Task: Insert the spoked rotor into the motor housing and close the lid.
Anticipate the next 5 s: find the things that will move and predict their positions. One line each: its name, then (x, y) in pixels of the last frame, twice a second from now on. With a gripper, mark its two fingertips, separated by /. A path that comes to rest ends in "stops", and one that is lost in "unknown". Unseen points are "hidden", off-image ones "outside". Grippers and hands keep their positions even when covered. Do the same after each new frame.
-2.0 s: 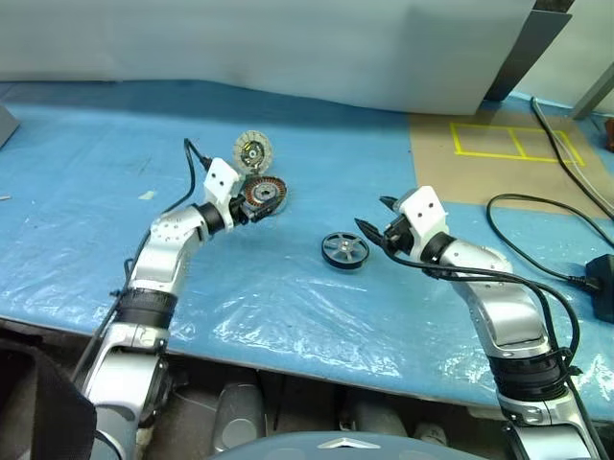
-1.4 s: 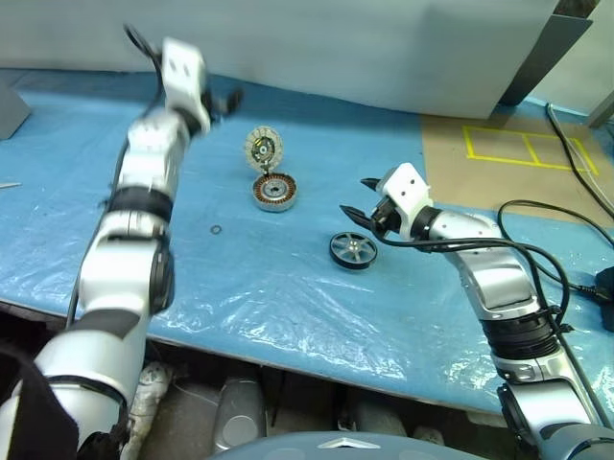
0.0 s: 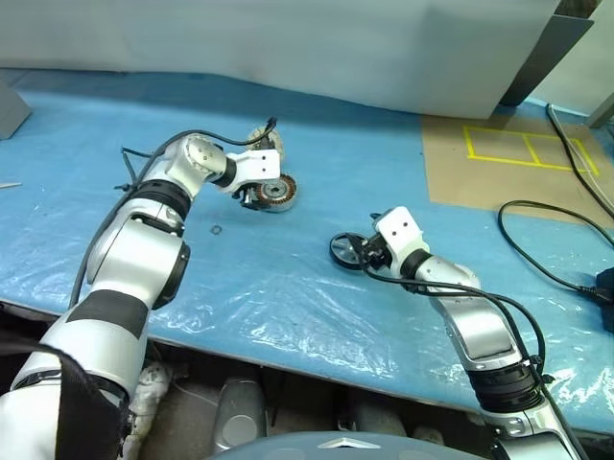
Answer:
motor housing with copper coils: (274, 192) (273, 191) (272, 189) (275, 194) (287, 208) (289, 246) (293, 252) (285, 260) (274, 259) (278, 257) (278, 256)
round grey motor lid: (264, 149) (265, 149) (265, 149) (269, 156) (279, 170) (296, 201) (303, 208) (285, 211) (272, 211) (282, 208) (283, 207)
spoked rotor: (353, 250) (353, 251) (354, 252) (355, 254) (354, 256) (349, 256) (351, 254) (348, 257) (339, 255) stops
small dark washer ring: (216, 230) (217, 230) (217, 231) (218, 232) (217, 234) hidden hidden hidden hidden hidden (202, 238)
left gripper: (272, 184)/(269, 205) (274, 185)/(269, 204) (277, 184)/(272, 202) (281, 190)/(275, 207) (289, 203)/(283, 223) (287, 245)/(277, 264) (290, 250)/(280, 269) (284, 261)/(270, 290) (264, 265)/(253, 299) (250, 282)/(248, 317) (238, 285)/(242, 314)
right gripper: (370, 215)/(346, 235) (374, 218)/(349, 237) (378, 222)/(353, 239) (387, 213)/(359, 230) (403, 194)/(373, 208) (400, 188)/(371, 202) (393, 189)/(364, 204) (389, 189)/(362, 205) (370, 196)/(348, 218) (346, 216)/(338, 247) (340, 232)/(339, 262)

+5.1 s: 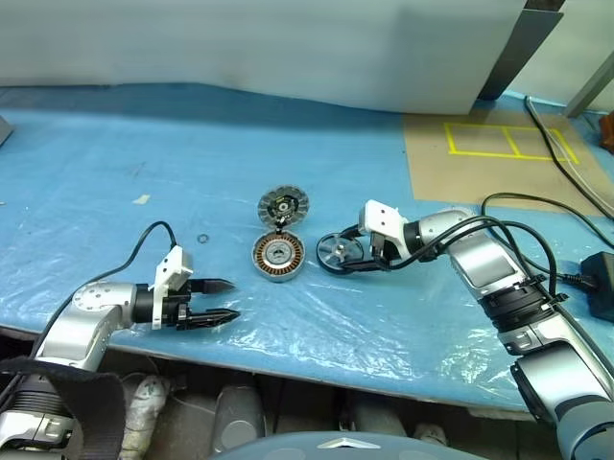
small dark washer ring: (202, 238) (202, 238) (202, 238) hidden (204, 237) (207, 237) (223, 237) (242, 237) (259, 239) (277, 244) (282, 250)
left gripper: (235, 286)/(241, 313) (242, 283)/(249, 311) (243, 287)/(249, 314) (198, 213)/(221, 226) (196, 233)/(224, 241) (197, 231)/(227, 239) (215, 232)/(238, 239) (238, 232)/(252, 240) (258, 233)/(265, 242) (278, 239)/(283, 249) (284, 244)/(289, 255)
right gripper: (339, 235)/(340, 265) (341, 248)/(340, 279) (344, 252)/(344, 277) (353, 241)/(342, 260) (355, 234)/(344, 253) (357, 238)/(345, 257) (357, 238)/(345, 258) (356, 239)/(345, 259) (357, 242)/(346, 260) (359, 242)/(346, 259) (360, 238)/(347, 255)

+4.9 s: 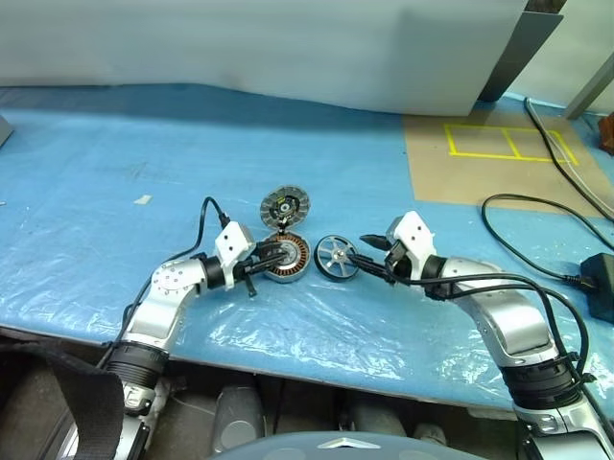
round grey motor lid: (285, 208) (285, 208) (285, 208) (285, 208) (283, 209) (272, 212) stops
small dark washer ring: (281, 249) (288, 252) (286, 248) (284, 251) (282, 253) (279, 258) (273, 262) stops
left gripper: (282, 243)/(287, 255) (290, 247)/(296, 257) (288, 242)/(294, 253) (285, 244)/(291, 257) (281, 241)/(287, 257) (276, 242)/(285, 265) (259, 236)/(266, 259) (257, 248)/(256, 253) (259, 257)/(259, 262) (265, 263)/(265, 269) (267, 263)/(267, 268)

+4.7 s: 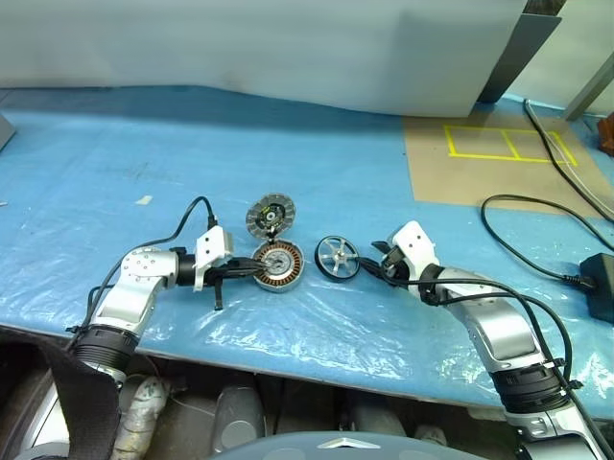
round grey motor lid: (271, 216) (270, 216) (269, 217) (265, 218) (244, 223) (242, 221) (247, 217) (248, 216) (249, 216) (252, 215) (254, 215)
spoked rotor: (337, 258) (339, 259) (341, 260) (342, 261) (342, 261) (344, 260) (346, 260) (337, 256) (320, 242) (316, 228) (317, 229)
small dark washer ring: (272, 262) (272, 262) (272, 262) (272, 262) (268, 269) (255, 274) (240, 278) stops
left gripper: (266, 264)/(266, 268) (268, 263)/(268, 268) (271, 263)/(271, 267) (271, 265)/(270, 270) (271, 271)/(270, 276) (259, 260)/(261, 278) (243, 245)/(251, 279) (236, 248)/(250, 285) (242, 257)/(257, 291) (242, 257)/(254, 284) (242, 264)/(251, 287)
right gripper: (370, 242)/(356, 257) (370, 244)/(355, 258) (369, 246)/(354, 260) (366, 246)/(352, 261) (366, 246)/(351, 261) (365, 246)/(351, 262) (364, 246)/(351, 262) (360, 240)/(347, 257) (357, 233)/(344, 251) (364, 234)/(350, 251) (360, 250)/(349, 270)

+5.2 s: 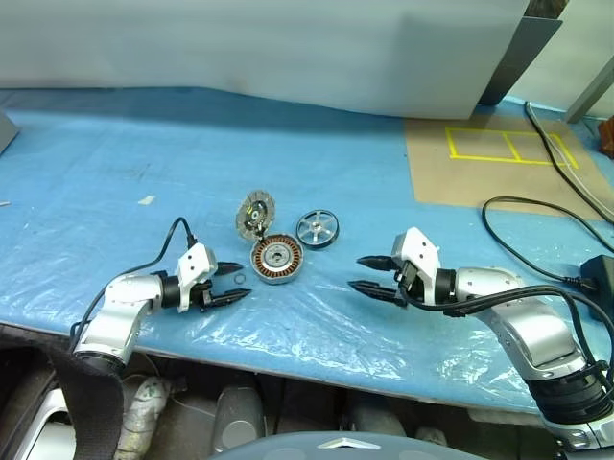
small dark washer ring: (240, 279) (240, 276) (234, 285) (260, 260) (279, 248) (279, 250) (278, 251) (274, 253) stops
left gripper: (244, 266)/(252, 290) (247, 269)/(250, 280) (239, 279)/(242, 289) (264, 253)/(267, 265) (281, 241)/(286, 253) (281, 244)/(285, 255) (280, 245)/(284, 256) (279, 245)/(286, 266) (264, 237)/(273, 261) (244, 245)/(254, 266) (238, 255)/(249, 276)
right gripper: (356, 261)/(347, 283) (355, 265)/(347, 288) (358, 263)/(350, 286) (358, 265)/(350, 289) (358, 268)/(350, 292) (360, 269)/(351, 290) (362, 268)/(353, 289) (362, 267)/(353, 289) (350, 243)/(344, 257) (309, 232)/(307, 239) (279, 244)/(278, 249)

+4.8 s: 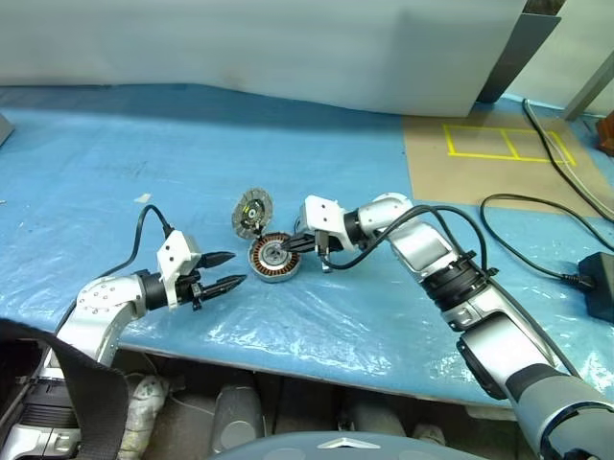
left gripper: (235, 255)/(247, 276) (241, 255)/(253, 277) (248, 254)/(260, 277) (250, 251)/(262, 273) (245, 250)/(257, 272) (239, 255)/(250, 277) (240, 259)/(252, 280) (243, 261)/(255, 283) (251, 255)/(262, 278) (260, 248)/(272, 271) (265, 246)/(275, 269)
right gripper: (282, 242)/(281, 247) (273, 246)/(272, 251) (275, 250)/(275, 255) (268, 241)/(269, 246) (262, 237)/(263, 242) (263, 245)/(263, 250) (264, 244)/(265, 249) (258, 251)/(259, 256) (277, 228)/(279, 248) (303, 197)/(306, 236) (311, 200)/(315, 234)

